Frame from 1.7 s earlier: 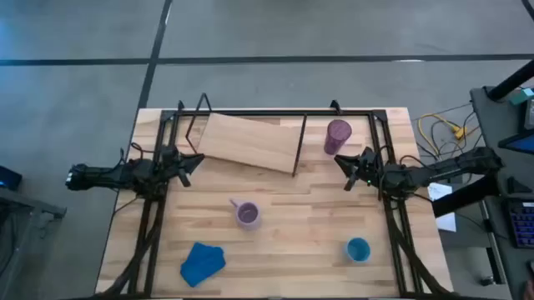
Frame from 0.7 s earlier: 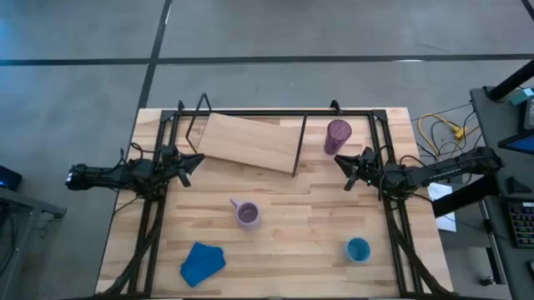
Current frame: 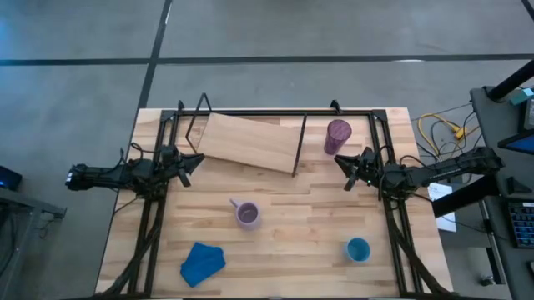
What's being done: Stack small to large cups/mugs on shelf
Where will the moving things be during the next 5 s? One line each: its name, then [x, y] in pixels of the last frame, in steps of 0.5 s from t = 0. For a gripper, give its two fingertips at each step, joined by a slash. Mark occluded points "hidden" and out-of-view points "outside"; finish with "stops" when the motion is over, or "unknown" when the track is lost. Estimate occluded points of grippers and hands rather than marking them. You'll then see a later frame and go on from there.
robot's left gripper: [205, 157]/[205, 158] [205, 157]/[205, 158] [205, 156]/[205, 157] [205, 158]/[205, 160] [230, 147]/[231, 148] [249, 126]/[250, 128] [246, 117]/[247, 118] [243, 110]/[243, 112] [241, 109]/[242, 110] [241, 111]/[242, 112] [243, 114]/[244, 115]
robot's right gripper: [333, 158]/[335, 156] [338, 150]/[340, 148] [344, 144]/[345, 143] [340, 136]/[341, 134] [353, 136]/[355, 134] [348, 125]/[350, 123] [359, 128]/[361, 125] [360, 124]/[362, 123] [352, 129]/[354, 127] [339, 135]/[341, 134] [334, 134]/[336, 133]

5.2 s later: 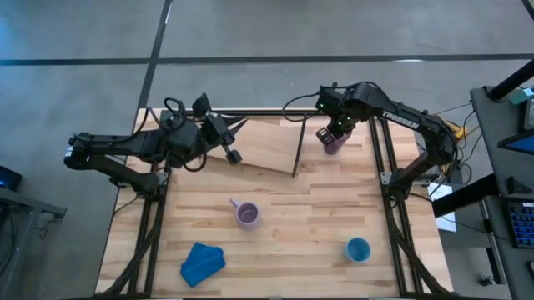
purple ribbed tumbler: [337, 137] [337, 137] [337, 137] [337, 137] [337, 137] [335, 141] [328, 142] [317, 114] [294, 113] [290, 124] [285, 136]
robot's left gripper: [245, 117]/[245, 118] [246, 121]/[247, 122] [246, 121]/[247, 122] [246, 121]/[247, 123] [246, 121]/[247, 122] [246, 121]/[247, 123] [247, 122]/[247, 124] [247, 122]/[247, 124] [247, 122]/[247, 124] [245, 123]/[246, 125] [242, 130]/[243, 131]
robot's right gripper: [334, 135]/[336, 134] [332, 137]/[334, 136] [331, 138]/[333, 136] [330, 137]/[332, 136] [330, 139]/[332, 137] [330, 141]/[331, 140] [327, 147]/[327, 147] [325, 109]/[325, 109] [299, 124]/[299, 124] [281, 134]/[281, 134] [281, 140]/[281, 140]

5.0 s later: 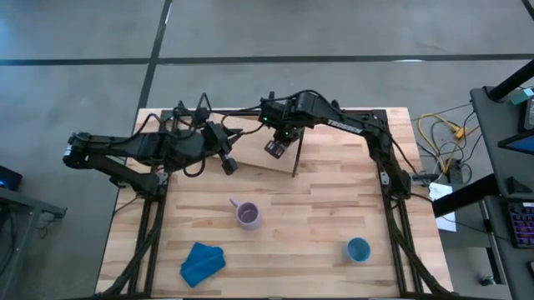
robot's left gripper: [242, 130]/[243, 131] [242, 132]/[242, 133] [243, 133]/[243, 134] [243, 133]/[243, 135] [246, 142]/[246, 143] [240, 186]/[240, 187] [245, 205]/[245, 206] [248, 206]/[248, 207] stops
robot's right gripper: [281, 140]/[281, 140] [281, 141]/[281, 141] [278, 139]/[280, 138] [275, 141]/[277, 139] [281, 146]/[282, 144] [303, 158]/[304, 155] stops

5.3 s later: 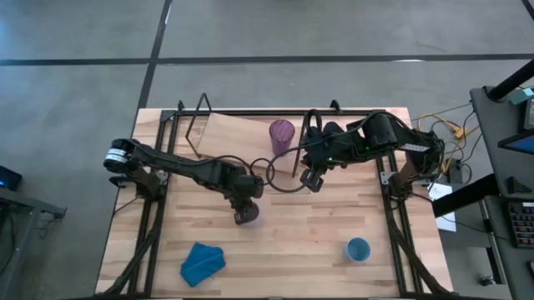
lavender mug: [247, 215] [247, 215] [246, 213] [243, 195] [243, 162] [248, 144] [247, 144] [248, 141] stops
robot's left gripper: [250, 200]/[251, 205] [248, 198]/[249, 205] [248, 199]/[248, 199] [241, 180]/[241, 181] [239, 137]/[239, 138] [244, 130]/[244, 130] [246, 129]/[246, 130] [249, 127]/[249, 128] [250, 125]/[251, 129] [251, 121]/[251, 126] [241, 132]/[243, 137]
robot's right gripper: [302, 162]/[304, 159] [302, 162]/[304, 159] [302, 161]/[304, 159] [302, 161]/[304, 159] [302, 161]/[303, 158] [302, 161]/[303, 158] [302, 161]/[303, 158] [302, 161]/[303, 158] [302, 161]/[303, 158] [302, 161]/[304, 158] [311, 202]/[313, 200]

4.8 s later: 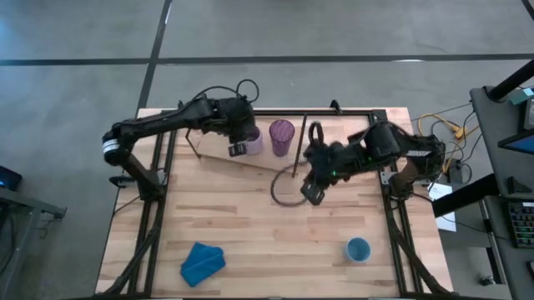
blue cup: [357, 249] [357, 249] hidden hidden hidden hidden hidden [274, 178] [264, 107] [242, 109] [230, 123]
robot's left gripper: [243, 129]/[244, 133] [236, 134]/[238, 139] [229, 134]/[230, 139] [226, 138]/[227, 143] [227, 139]/[228, 144] [227, 140]/[228, 145] [227, 140]/[229, 145] [224, 149]/[226, 153] [206, 161]/[207, 166] [224, 186]/[225, 190] [202, 195]/[203, 197]
robot's right gripper: [305, 181]/[306, 179] [332, 240]/[336, 240] [343, 259]/[346, 259] [348, 253]/[351, 253] [347, 254]/[350, 254] [346, 254]/[349, 254] [335, 252]/[335, 252] [277, 191]/[277, 191] [268, 120]/[268, 120] [245, 115]/[245, 115] [232, 122]/[232, 122]

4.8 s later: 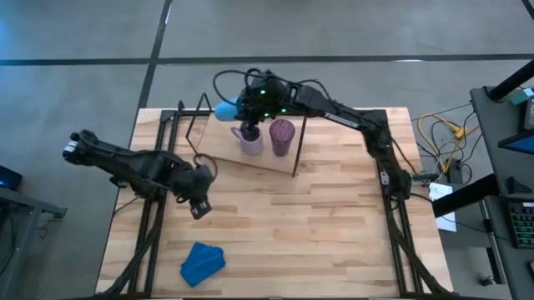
blue cup: [229, 110] [231, 142] [236, 171] [255, 184] hidden hidden hidden hidden [256, 193] stops
robot's left gripper: [206, 196]/[208, 200] [203, 172]/[204, 173] [201, 170]/[201, 171] [205, 180]/[206, 182] [196, 176]/[197, 179] [198, 177]/[199, 179] [200, 177]/[200, 179] [228, 189]/[227, 193] [246, 201]/[246, 204] [254, 199]/[253, 202] [251, 200]/[251, 203]
robot's right gripper: [236, 118]/[236, 118] [232, 129]/[232, 129] [248, 179]/[248, 179] [257, 189]/[257, 189] [265, 202]/[265, 202] [263, 204]/[263, 203] [257, 205]/[257, 201] [270, 194]/[271, 190] [290, 176]/[292, 173] [295, 169]/[297, 166] [295, 158]/[297, 155]

